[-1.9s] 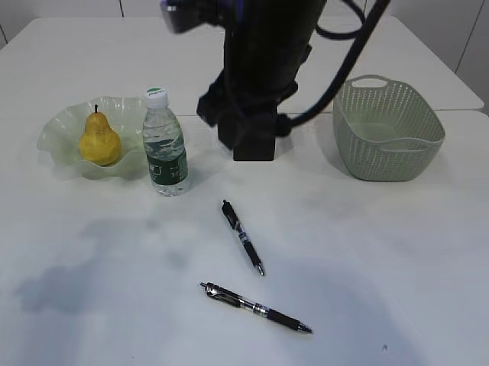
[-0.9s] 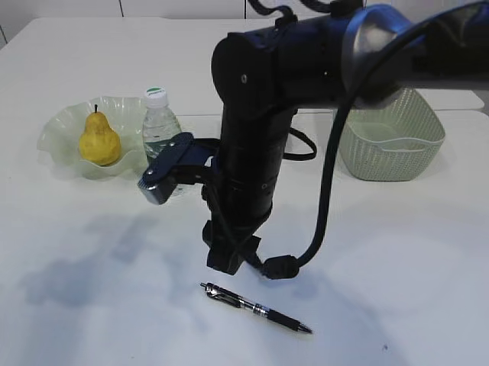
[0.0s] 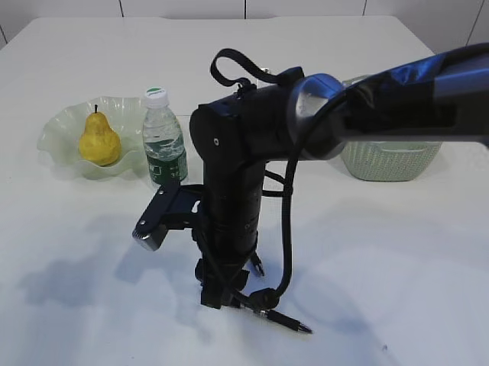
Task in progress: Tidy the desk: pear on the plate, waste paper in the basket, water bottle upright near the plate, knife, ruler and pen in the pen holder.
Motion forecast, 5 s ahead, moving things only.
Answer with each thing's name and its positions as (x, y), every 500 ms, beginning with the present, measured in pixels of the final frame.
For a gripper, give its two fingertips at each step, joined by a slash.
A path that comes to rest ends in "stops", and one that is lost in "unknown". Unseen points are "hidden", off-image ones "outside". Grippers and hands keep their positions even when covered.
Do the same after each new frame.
black retractable pen with clear barrel: (257, 308) (257, 308) (257, 308) (258, 308) (268, 287) (282, 198) (267, 93) (263, 73) (262, 57) (260, 70) (259, 93)
robot's right gripper: (216, 302)/(223, 276) (217, 307)/(224, 281) (218, 310)/(226, 285) (222, 304)/(225, 293) (225, 298)/(228, 291) (255, 184)/(258, 179) (249, 74)/(254, 70) (249, 30)/(254, 27) (260, 31)/(265, 30) (259, 43)/(265, 42) (256, 67)/(263, 67)

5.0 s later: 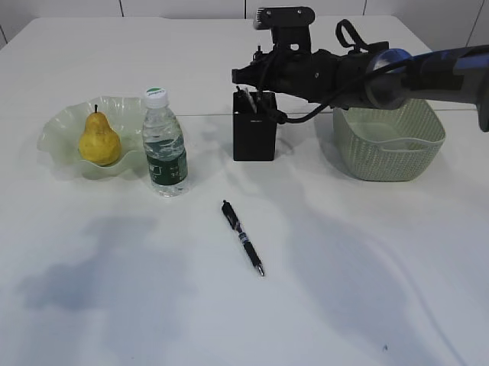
black retractable pen with clear barrel: (259, 95) (260, 114) stops
robot's right gripper: (255, 69)/(263, 68) (250, 67)/(266, 65) (246, 70)/(263, 67) (243, 68)/(260, 64) (257, 87)/(274, 82) (248, 112)/(267, 107) (240, 161)/(260, 154) (214, 160)/(234, 155) (216, 189)/(234, 183) (214, 209)/(232, 204) (218, 210)/(236, 203)

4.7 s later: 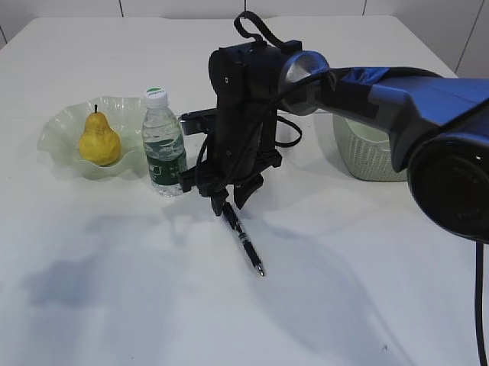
black retractable pen with clear barrel: (244, 238) (244, 238) (244, 238) (244, 238) (244, 238) (246, 237) (243, 216) (291, 228) (339, 219) (311, 143) (282, 85)
robot's right gripper: (215, 211)/(233, 205) (219, 209)/(238, 202) (221, 212)/(239, 205) (223, 219)/(240, 213) (223, 221)/(241, 215) (228, 218)/(234, 216) (225, 200)/(230, 198) (262, 206)/(268, 204) (320, 212)/(327, 209) (291, 109)/(297, 107) (255, 52)/(261, 51)

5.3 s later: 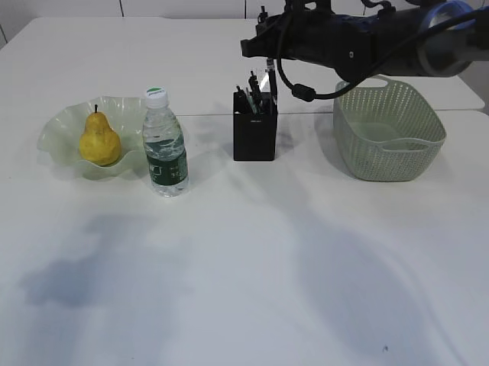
black retractable pen with clear barrel: (270, 58) (264, 65) (261, 86) (261, 102) (261, 111) stops
robot's right gripper: (261, 31)/(266, 30) (257, 37)/(262, 35) (255, 59)/(260, 57) (252, 74)/(266, 70) (255, 68)/(275, 63) (290, 82)/(312, 75) (345, 128)/(367, 119) (464, 153)/outside outside outside outside

